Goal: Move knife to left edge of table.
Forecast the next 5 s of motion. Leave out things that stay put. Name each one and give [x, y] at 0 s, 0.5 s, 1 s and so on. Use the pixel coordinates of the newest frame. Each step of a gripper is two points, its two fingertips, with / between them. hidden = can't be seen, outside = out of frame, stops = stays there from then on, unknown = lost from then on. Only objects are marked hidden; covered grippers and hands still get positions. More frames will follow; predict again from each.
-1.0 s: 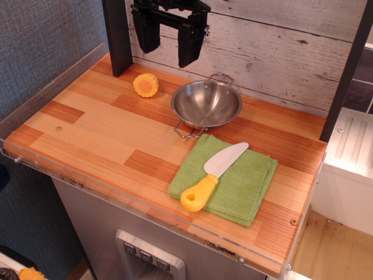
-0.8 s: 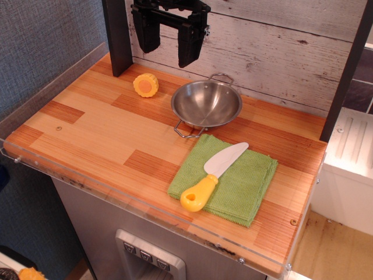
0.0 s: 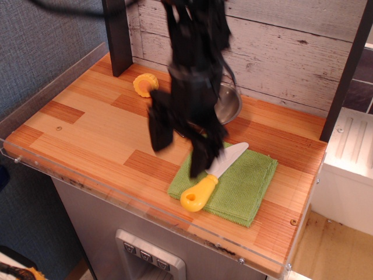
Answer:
toy knife with yellow handle: [213, 176] [213, 176] [217, 179] [208, 163] [166, 83] [94, 92] [74, 104] [65, 110] stops
black robot gripper: [161, 149]/[198, 174] [179, 181]/[214, 211] [189, 195]/[212, 218] [180, 180]/[200, 200] [138, 103]/[160, 116] [71, 105]/[90, 115] [47, 114]/[62, 124] [37, 105]/[56, 116] [36, 85]/[65, 97] [47, 83]/[80, 97] [57, 83]/[89, 101]

